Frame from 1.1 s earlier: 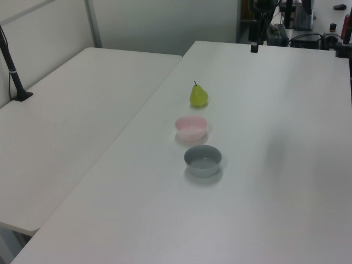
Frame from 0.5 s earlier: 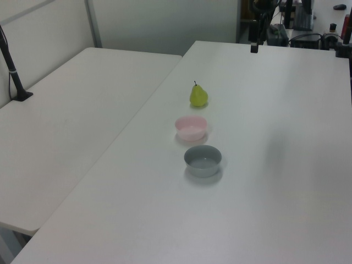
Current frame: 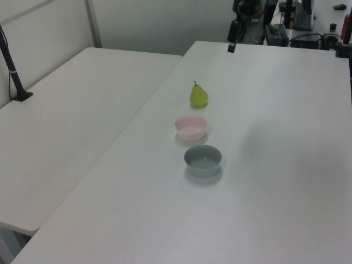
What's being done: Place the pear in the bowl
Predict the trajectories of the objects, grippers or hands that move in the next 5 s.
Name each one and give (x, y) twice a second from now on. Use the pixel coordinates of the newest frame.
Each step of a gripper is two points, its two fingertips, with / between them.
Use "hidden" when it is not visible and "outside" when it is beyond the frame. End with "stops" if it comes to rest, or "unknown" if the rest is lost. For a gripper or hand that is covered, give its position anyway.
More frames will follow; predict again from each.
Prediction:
green pear: (199, 96) (199, 96) (199, 96) (199, 96) (198, 96) (198, 88) (199, 69) (197, 73) (194, 97) (194, 114) (190, 120)
gripper: (240, 41)/(232, 51) (220, 50)/(210, 60) (206, 74)/(197, 85) (201, 86)/(193, 98) (200, 88)/(194, 98) (198, 84)/(192, 93) (201, 62)/(194, 71) (199, 64)/(191, 72) (195, 88)/(188, 96) (194, 106)/(187, 116) (191, 111)/(184, 120)

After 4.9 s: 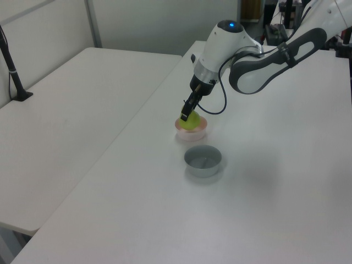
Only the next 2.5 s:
gripper: (190, 110)/(184, 119) (192, 111)/(184, 122) (193, 103)/(183, 116) (209, 79)/(198, 91) (238, 57)/(228, 68) (263, 43)/(256, 54)

